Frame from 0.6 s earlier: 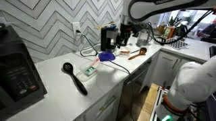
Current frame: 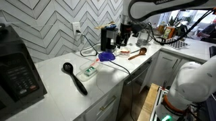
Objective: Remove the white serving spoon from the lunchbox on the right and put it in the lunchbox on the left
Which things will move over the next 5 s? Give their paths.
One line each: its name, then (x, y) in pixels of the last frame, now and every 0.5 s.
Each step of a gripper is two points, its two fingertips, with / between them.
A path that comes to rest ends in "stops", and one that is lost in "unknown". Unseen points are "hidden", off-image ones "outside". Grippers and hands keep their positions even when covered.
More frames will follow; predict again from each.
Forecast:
gripper: (125, 43)/(119, 48) (125, 43)/(119, 48) (127, 36)/(120, 39) (136, 36)/(132, 40) (137, 37)/(133, 41) (136, 44)/(132, 47) (135, 45)/(130, 48) (131, 49)/(127, 49) (129, 47)/(125, 47) (129, 47)/(125, 47) (128, 49)/(125, 49)

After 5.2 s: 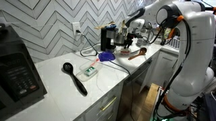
white serving spoon: (122, 50) (121, 50) (121, 48) (121, 47) (120, 48) (120, 49) (117, 52) (108, 57) (94, 63) (88, 66) (85, 65)
gripper: (127, 49)/(125, 49) (126, 49)/(125, 49) (126, 47)/(126, 47) (128, 45)/(128, 45) (128, 45)/(128, 45) (124, 49)/(124, 49) (121, 51)/(121, 51) (118, 53)/(118, 53) (101, 60)/(101, 60) (98, 62)/(98, 62) (93, 60)/(93, 60)

